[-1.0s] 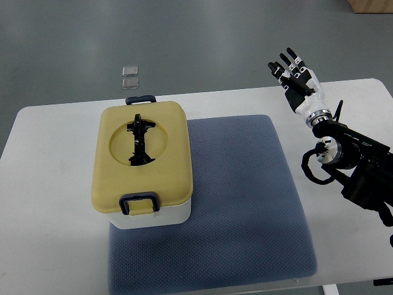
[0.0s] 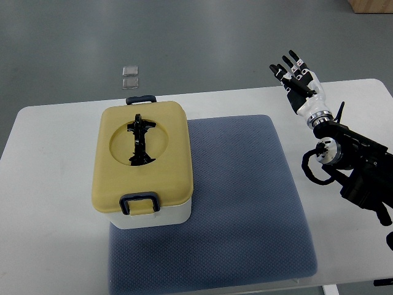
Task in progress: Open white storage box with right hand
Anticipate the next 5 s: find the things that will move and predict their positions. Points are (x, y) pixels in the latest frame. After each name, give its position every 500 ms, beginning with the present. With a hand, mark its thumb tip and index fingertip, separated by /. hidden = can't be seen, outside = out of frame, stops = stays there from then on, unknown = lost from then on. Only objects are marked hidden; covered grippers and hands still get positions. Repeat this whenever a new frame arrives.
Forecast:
yellow lid with black handle: (142, 154) (142, 154) (142, 154) (142, 154) (142, 154) (142, 154) (142, 154) (141, 153) (139, 149) (146, 127) (185, 97)
white and black robot hand: (316, 93)/(271, 66) (307, 76)/(258, 54) (215, 64)/(205, 28) (173, 99)/(141, 69) (154, 138)/(91, 121) (153, 145)/(103, 142) (147, 141)/(118, 145) (144, 141)/(123, 148) (139, 135)/(119, 141) (148, 113)/(128, 117) (192, 83)/(172, 82)

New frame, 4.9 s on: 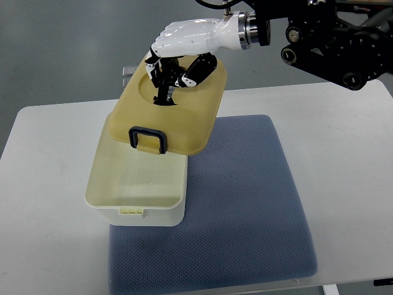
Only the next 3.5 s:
yellow lid with black handle: (170, 98) (243, 92) (252, 125) (247, 140) (245, 153) stops
white and black robot hand: (176, 84)/(156, 84) (255, 77)/(239, 73) (265, 113)/(250, 107) (260, 128)/(245, 123) (258, 138)/(232, 118) (250, 112)/(238, 80) (290, 80)/(257, 54) (322, 60)/(270, 42)

